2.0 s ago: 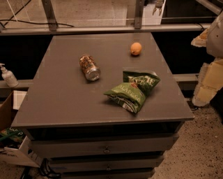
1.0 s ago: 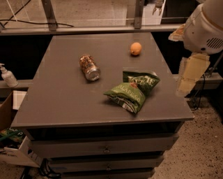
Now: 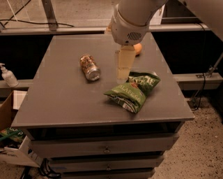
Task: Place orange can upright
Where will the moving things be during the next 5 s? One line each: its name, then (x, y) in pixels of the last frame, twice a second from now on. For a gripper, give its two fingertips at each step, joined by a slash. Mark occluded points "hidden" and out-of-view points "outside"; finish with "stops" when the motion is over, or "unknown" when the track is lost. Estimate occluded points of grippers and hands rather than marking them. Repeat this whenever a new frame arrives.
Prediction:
robot gripper: (121, 82)/(105, 32) (118, 82)/(105, 33) (109, 81)/(106, 34) (95, 77)/(100, 35) (85, 74)/(97, 36) (80, 76)/(97, 40) (77, 75)/(101, 43) (70, 69)/(103, 46) (66, 67)/(103, 49) (63, 68)/(102, 51) (61, 69)/(101, 53)

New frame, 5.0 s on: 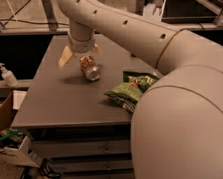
orange soda can: (90, 67) (90, 67) (90, 67) (90, 67) (87, 62) (82, 57) (78, 50) (77, 47) (76, 48) (75, 52) (73, 54)
robot gripper: (61, 69)/(101, 53) (65, 70)/(105, 55) (73, 70)/(102, 59) (80, 68)/(98, 61) (77, 62)/(93, 55) (72, 55)/(86, 48) (68, 48)/(77, 40) (67, 46)/(75, 38) (66, 47)/(74, 38) (67, 51)/(73, 41) (65, 54)/(71, 43)

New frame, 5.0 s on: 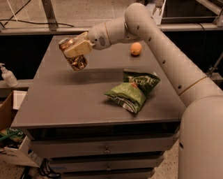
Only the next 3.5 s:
orange soda can: (73, 54) (73, 55) (75, 58) (75, 62) (77, 65) (77, 65) (78, 64) (81, 63)
robot gripper: (65, 54)/(71, 43) (66, 56)/(72, 43) (69, 60)/(75, 45) (69, 64)/(75, 48) (71, 67)/(76, 52) (72, 67)/(77, 52) (72, 66)/(78, 52) (77, 66)/(83, 52)

